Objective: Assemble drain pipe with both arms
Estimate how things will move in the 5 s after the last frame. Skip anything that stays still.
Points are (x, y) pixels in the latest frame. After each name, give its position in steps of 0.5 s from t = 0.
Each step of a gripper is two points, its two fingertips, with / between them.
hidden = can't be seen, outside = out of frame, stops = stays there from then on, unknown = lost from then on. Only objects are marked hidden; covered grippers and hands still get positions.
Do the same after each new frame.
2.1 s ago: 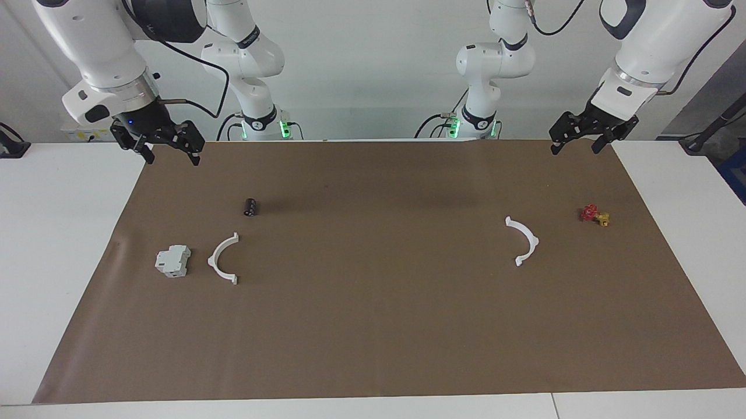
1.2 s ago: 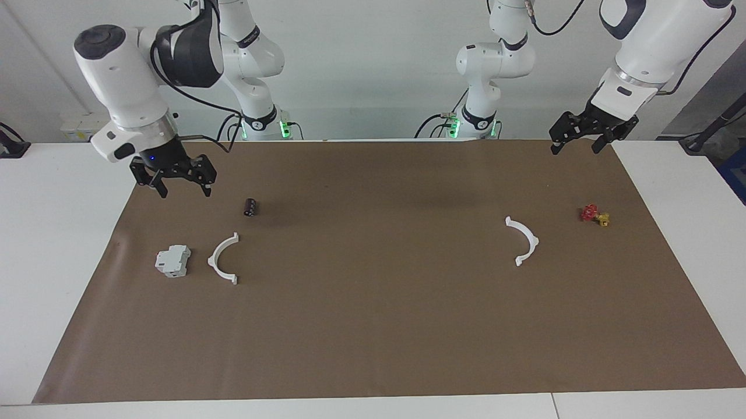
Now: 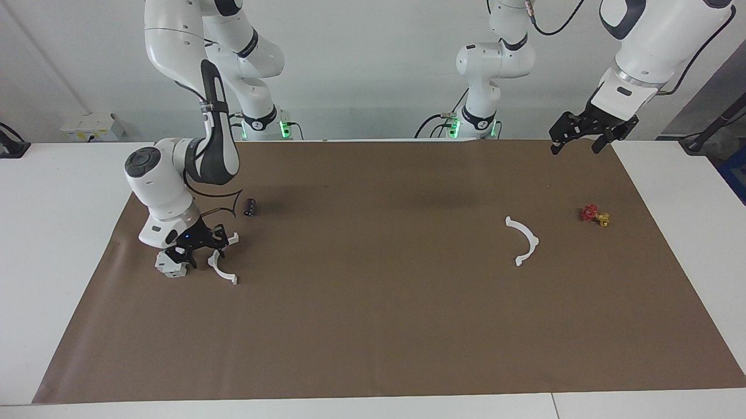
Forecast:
white half-ring pipe clamp: (223, 258) (222, 257) (234, 258) (305, 250) (360, 246) (378, 247) stops
robot's right gripper: (195, 266)/(219, 258) (207, 268)/(214, 265) (219, 264)/(227, 262) (314, 249)/(321, 248) (355, 253)/(362, 252) (368, 251)/(374, 249) (369, 250)/(375, 248) (357, 250)/(383, 247) (262, 238)/(298, 242) (172, 222)/(210, 225) (132, 174)/(173, 178)

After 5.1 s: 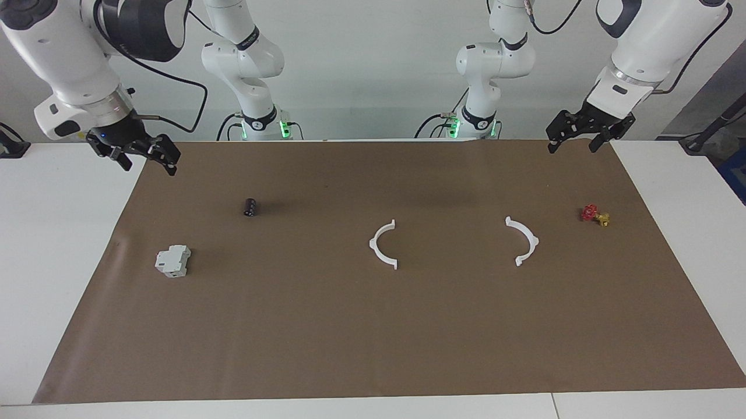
white half-ring pipe clamp: (523, 241) (523, 241) (523, 241) (523, 241) (523, 241) (522, 242) (520, 248) (500, 238) (479, 235) (470, 233) (458, 233)
robot's left gripper: (554, 150)/(592, 149) (544, 177)/(580, 176) (533, 213)/(567, 211) (538, 233)/(569, 229) (528, 249)/(558, 245) (527, 253)/(552, 250) (534, 254)/(536, 253) (509, 244)/(512, 244) (495, 242)/(497, 243) (487, 243)/(489, 243) (472, 241)/(475, 242)
robot's right gripper: (129, 166)/(171, 171) (137, 157)/(180, 161) (142, 153)/(185, 157) stops

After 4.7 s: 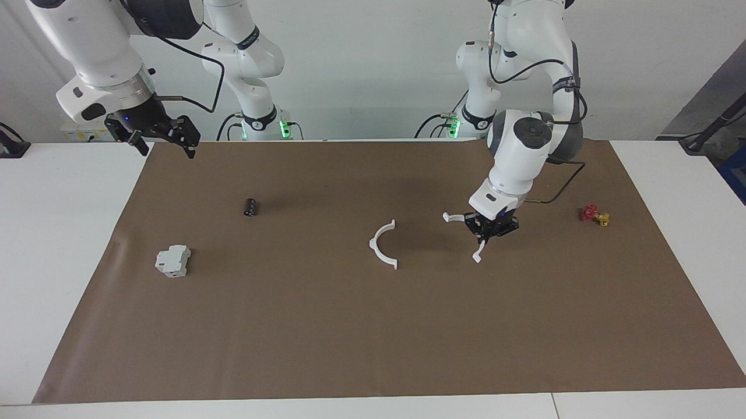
white half-ring pipe clamp: (466, 233) (450, 233) (443, 232) (434, 236) (424, 237) (420, 238) (419, 241) (413, 242) stops
robot's left gripper: (482, 242)/(484, 242) (464, 242)/(466, 242) (455, 241)/(458, 242) (452, 247)/(455, 248) (430, 249)/(433, 250) (426, 249)/(429, 250) (425, 252)/(427, 252) (416, 253)/(418, 254) stops

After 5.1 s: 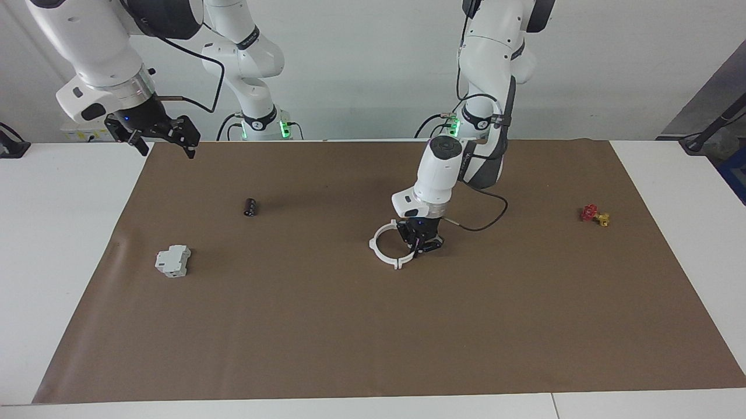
robot's left gripper: (412, 255)/(414, 256) (405, 255)/(419, 261) (399, 250)/(427, 263) (419, 236)/(452, 245) (525, 192)/(561, 191) (559, 186)/(593, 181) (581, 175)/(615, 168) (572, 180)/(608, 179) (574, 182)/(609, 178) (577, 172)/(615, 169) (567, 174)/(605, 172)

